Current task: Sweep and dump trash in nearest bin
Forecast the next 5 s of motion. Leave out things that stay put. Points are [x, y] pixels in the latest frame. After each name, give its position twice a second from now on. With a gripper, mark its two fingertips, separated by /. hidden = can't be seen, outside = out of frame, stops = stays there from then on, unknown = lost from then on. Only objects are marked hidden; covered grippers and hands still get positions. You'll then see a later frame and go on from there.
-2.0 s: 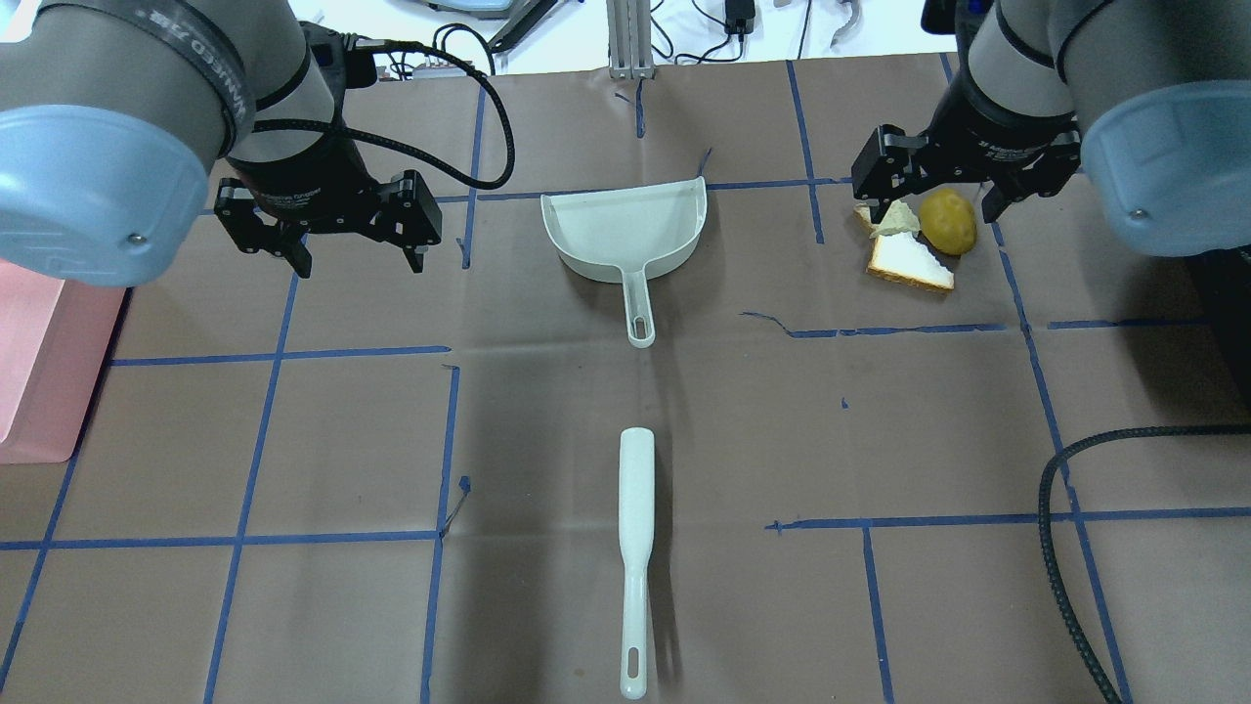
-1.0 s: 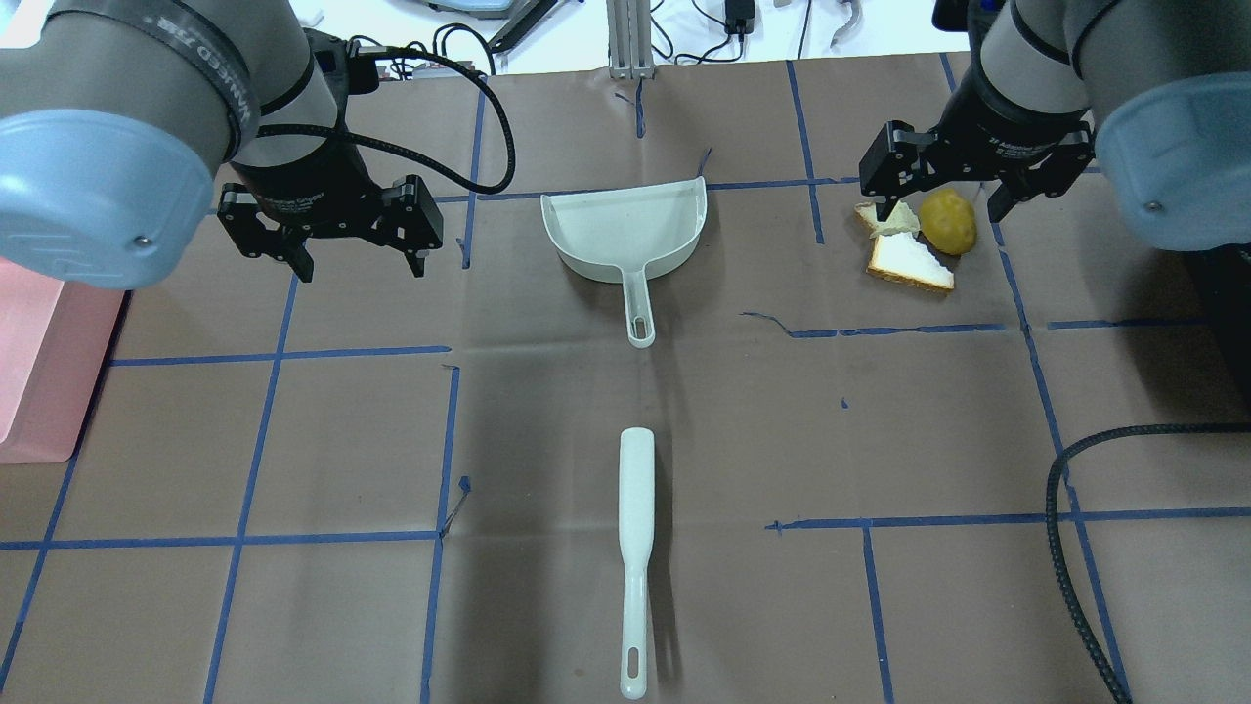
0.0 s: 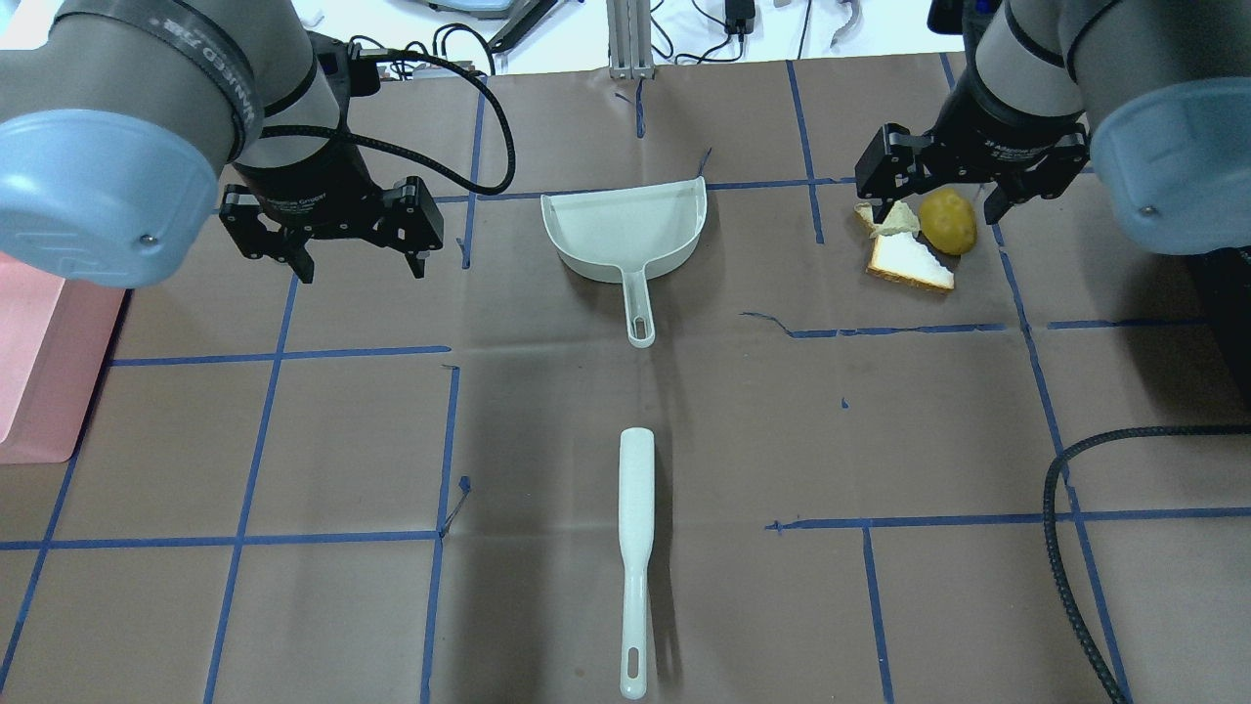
robot's left gripper: [314, 275]/[415, 270] [317, 281]/[418, 275] [382, 307]/[480, 308] [513, 400]/[608, 405] [565, 463]/[657, 468] [558, 537]/[653, 537] [552, 573]/[643, 570] [584, 586]/[671, 588] [593, 610]/[676, 613] [596, 615]/[672, 619] [603, 617]/[665, 620]

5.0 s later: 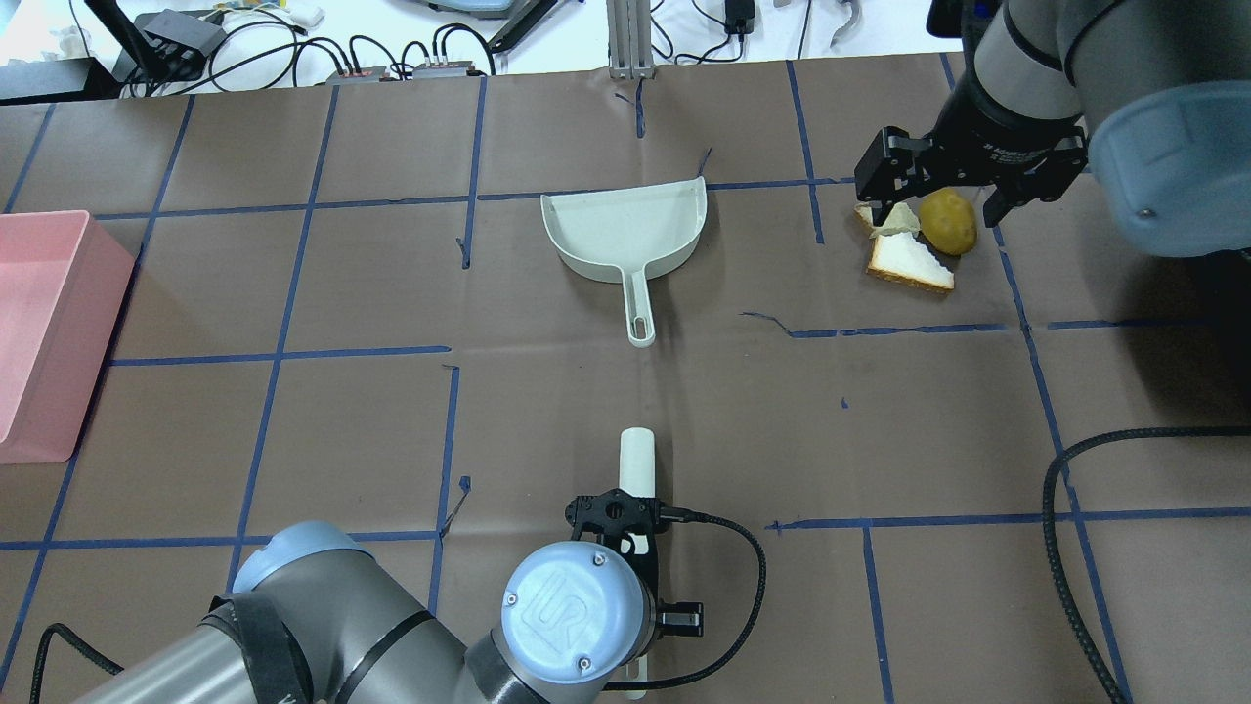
white hand brush: [635, 557] [635, 557] [641, 560] [648, 550] [636, 509] [577, 437] [505, 386] [438, 358] [403, 360] [405, 347] [406, 342]
robot's left gripper: [602, 617]/[666, 620] [602, 620]/[662, 623] [623, 635]/[661, 637] [631, 638]/[656, 639] [627, 595]/[653, 595] [570, 515]/[596, 512] [491, 465]/[517, 463] [423, 433]/[450, 430] [380, 442]/[407, 437] [389, 423]/[416, 420] [389, 415]/[415, 413]
robot's right gripper: [879, 218]/[981, 220] [879, 218]/[981, 220] [879, 218]/[981, 219] [879, 218]/[981, 219] [879, 217]/[981, 219] [877, 219]/[979, 221] [869, 215]/[970, 217] [832, 221]/[929, 221] [781, 237]/[873, 233] [705, 243]/[793, 237] [631, 239]/[713, 230]

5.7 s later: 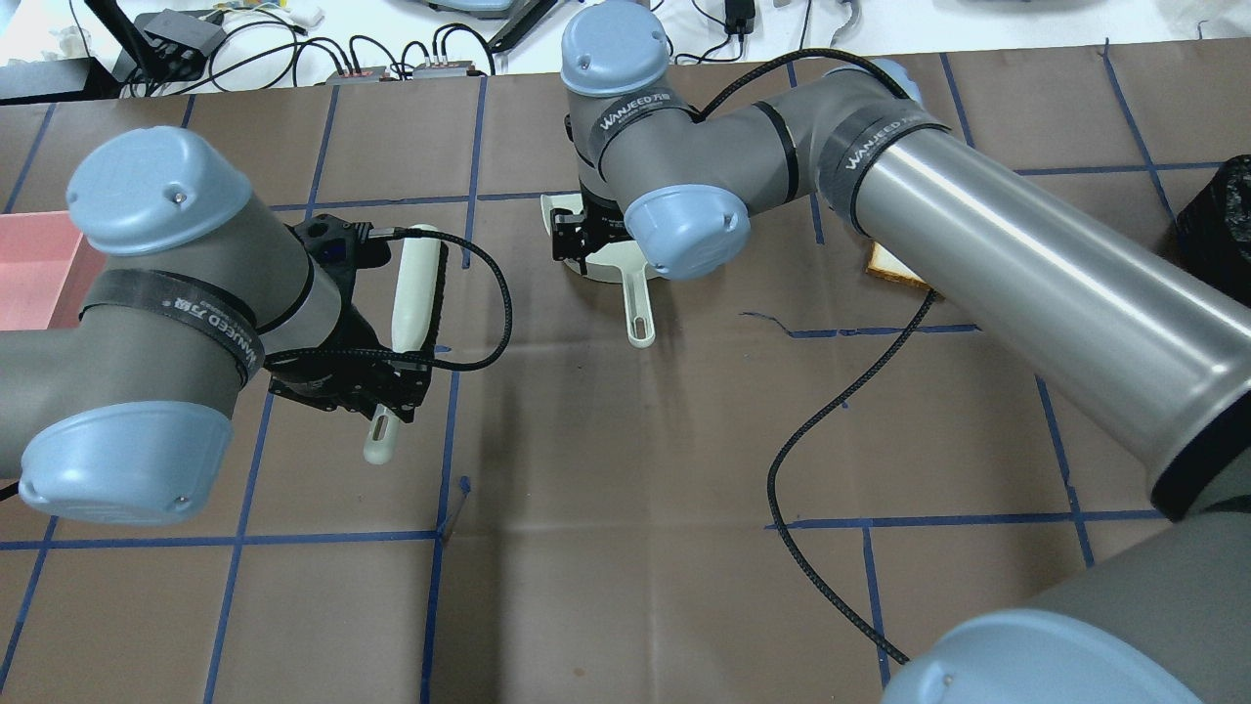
white hand brush: [407, 336] [408, 345] [410, 352] [411, 355] [412, 356] [412, 356] [412, 356] [412, 356] [415, 357] [436, 355] [474, 348]
pale green dustpan: [625, 242] [625, 242] [625, 242] [625, 242] [626, 242] [630, 238] [636, 217] [681, 184] [764, 164] [858, 156] [960, 160]
robot's right gripper: [587, 268]/[662, 259] [596, 290]/[668, 280] [597, 299]/[665, 290] [600, 303]/[669, 296] [614, 305]/[662, 300] [630, 307]/[654, 305] [637, 283]/[662, 281] [686, 253]/[712, 249] [802, 224]/[830, 215] [1001, 197]/[1022, 179] [1219, 191]/[1228, 169]

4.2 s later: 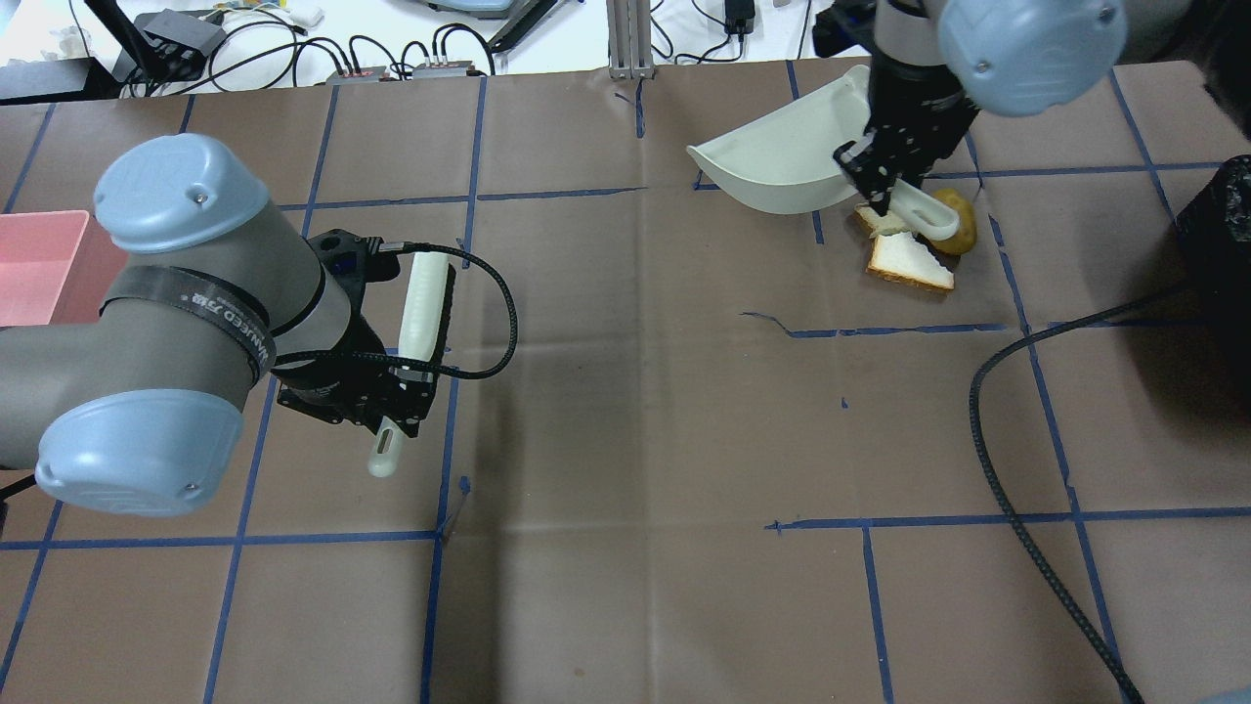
white hand brush: [416, 358] [455, 352] [493, 345] [531, 339] [619, 326] [707, 303] [819, 284] [896, 269] [896, 254] stops
pale green dustpan: [805, 154] [908, 158] [1010, 162] [1112, 166] [1116, 186] [1103, 189] [1077, 196] [1053, 203] [1037, 210] stops
robot's left gripper: [387, 430]/[413, 428] [395, 430]/[420, 428] [409, 427]/[434, 426] [498, 412]/[522, 413] [596, 393]/[620, 393] [692, 363]/[716, 364] [786, 350]/[810, 349] [853, 340]/[877, 339] [866, 321]/[888, 320] [858, 307]/[879, 305] [855, 315]/[875, 313]
robot's right gripper: [889, 210]/[914, 197] [1108, 192]/[1124, 171] outside outside outside [1245, 151]/[1235, 130] [1212, 166]/[1203, 146] [1172, 177]/[1164, 158] [1155, 189]/[1147, 170] [1144, 193]/[1137, 174] [1144, 193]/[1137, 173]

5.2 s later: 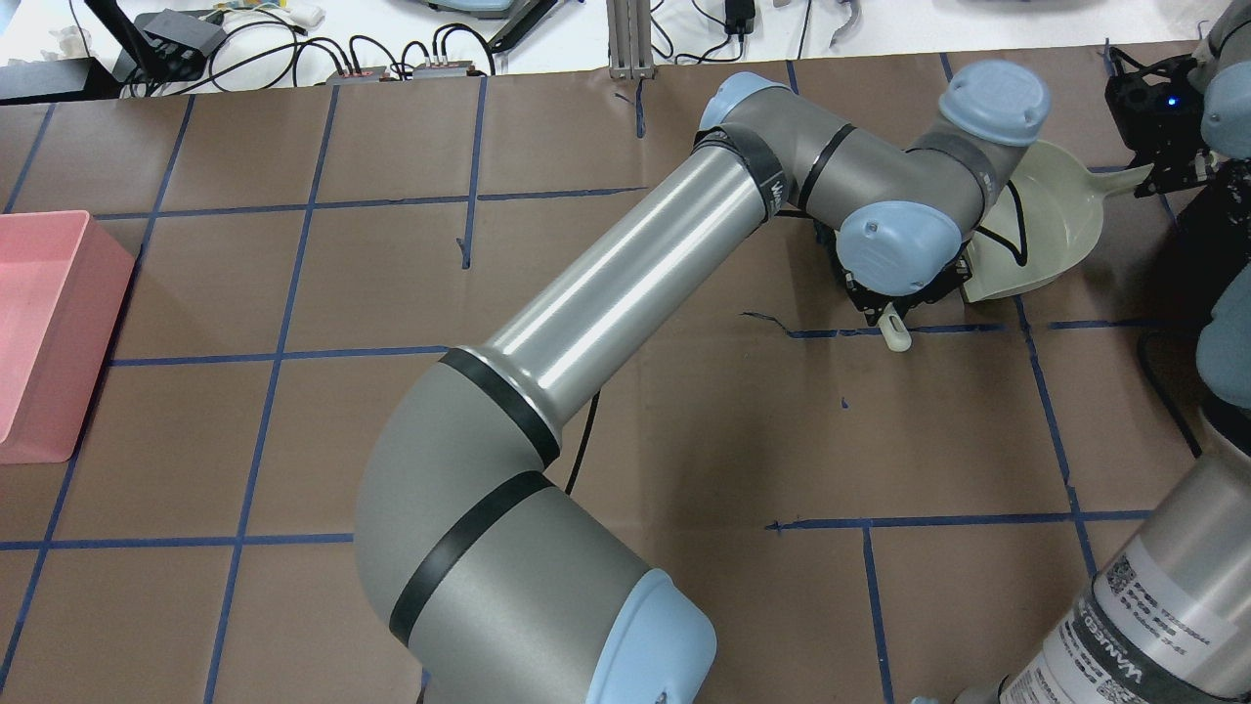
white hand brush: [891, 254] [929, 265] [984, 272] [1018, 272] [1014, 270] [966, 268] [887, 290] [793, 361] [715, 438] [654, 500] [651, 529]
pale green dustpan: [1028, 213] [1028, 213] [1028, 213] [1026, 213] [1023, 213] [1015, 213] [1007, 213] [1003, 213] [1004, 208] [1025, 195] [1055, 185]
large white bread slice: hidden hidden hidden hidden hidden hidden [1014, 250] [1005, 250] [1008, 246] [1027, 237] [1059, 230]
small bread piece: hidden hidden hidden hidden hidden hidden hidden [989, 201] [990, 194] [1009, 181] [1037, 169]
yellow potato: hidden hidden [1063, 227] hidden hidden hidden [1040, 201] [1036, 201] [1040, 194] [1065, 181] [1103, 169]
robot's left gripper: [868, 319]/[888, 316] [906, 330]/[927, 328] [966, 337]/[989, 334] [1020, 342]/[1045, 337] [1006, 336]/[1030, 332] [959, 334]/[983, 330] [871, 348]/[894, 344] [784, 432]/[809, 427] [712, 513]/[738, 509] [643, 585]/[669, 582] [641, 607]/[666, 607]
robot's right gripper: [1144, 193]/[1136, 174] [1144, 194]/[1136, 174] [1143, 194]/[1135, 175] [1143, 194]/[1135, 175] [1139, 193]/[1131, 174] [1135, 193]/[1127, 174] [1124, 198]/[1117, 179] [1120, 196]/[1112, 176] [1126, 189]/[1118, 169] [1156, 179]/[1147, 157] [1204, 166]/[1193, 143]

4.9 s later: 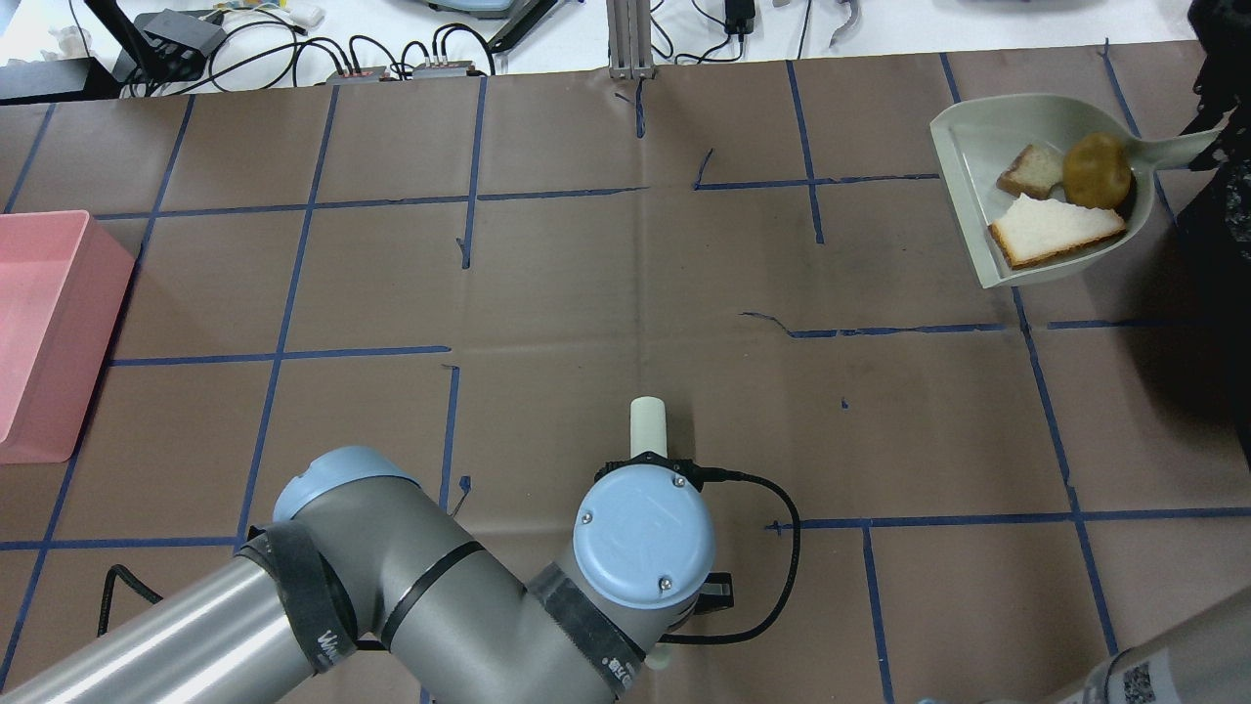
white hand brush: [651, 528] [651, 539] [651, 557] [656, 575] [650, 584] [645, 590] stops
pale green dustpan: [1050, 186] [1106, 180] [1187, 184] [1243, 194] hidden hidden hidden hidden hidden hidden hidden
large white bread slice: [1054, 231] [1112, 226] [1196, 237] [1249, 250] hidden hidden hidden hidden hidden hidden hidden
small bread piece: [1032, 170] [1089, 163] [1179, 170] [1249, 182] hidden hidden hidden hidden hidden hidden hidden
yellow potato: [1097, 170] [1162, 163] [1227, 166] hidden hidden hidden hidden hidden hidden hidden hidden
robot's left gripper: [641, 607]/[667, 606] [637, 615]/[662, 614] [641, 640]/[666, 638] [649, 654]/[674, 652] [641, 666]/[667, 664] [636, 672]/[661, 671] [632, 676]/[658, 675] [629, 675]/[657, 673] [610, 666]/[673, 662] [614, 587]/[690, 587] [557, 478]/[640, 484]
robot's right gripper: [1198, 168]/[1187, 145] outside outside outside outside outside outside outside outside outside outside

